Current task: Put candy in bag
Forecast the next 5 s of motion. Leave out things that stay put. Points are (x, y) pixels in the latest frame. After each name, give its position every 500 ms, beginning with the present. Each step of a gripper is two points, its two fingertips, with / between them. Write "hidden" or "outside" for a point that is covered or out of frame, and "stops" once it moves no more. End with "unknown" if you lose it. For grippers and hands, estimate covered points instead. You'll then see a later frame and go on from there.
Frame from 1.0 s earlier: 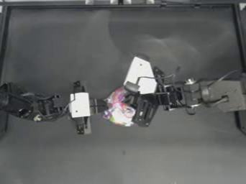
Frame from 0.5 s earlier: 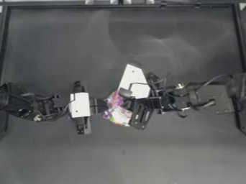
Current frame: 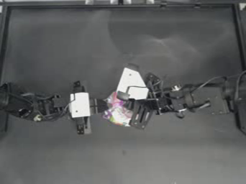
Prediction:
clear zip bag of candy with pink seal: (120, 108) (120, 108) (121, 107) (122, 106) (123, 107) (124, 107) stops
left gripper: (111, 104)/(111, 106) (111, 104)/(111, 106) (112, 104)/(112, 106) (113, 103)/(113, 104) (112, 102)/(112, 104) (108, 101)/(108, 103) (103, 100)/(103, 101) (101, 100)/(101, 102) (100, 101)/(100, 102) (99, 96)/(100, 106) (99, 91)/(101, 110)
right gripper: (121, 104)/(119, 109) (122, 97)/(117, 111) (126, 93)/(119, 104) (128, 91)/(122, 104) (130, 91)/(124, 103) (131, 91)/(125, 103) (132, 90)/(126, 103) (132, 91)/(126, 103) (132, 91)/(126, 104) (134, 90)/(127, 103) (136, 89)/(130, 103)

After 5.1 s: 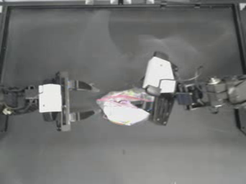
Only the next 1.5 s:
left gripper: (99, 90)/(101, 111) (93, 93)/(93, 112) (87, 94)/(86, 114) (80, 95)/(79, 114)
right gripper: (136, 89)/(130, 103) (152, 85)/(149, 102) (166, 85)/(165, 102) (177, 86)/(174, 103)

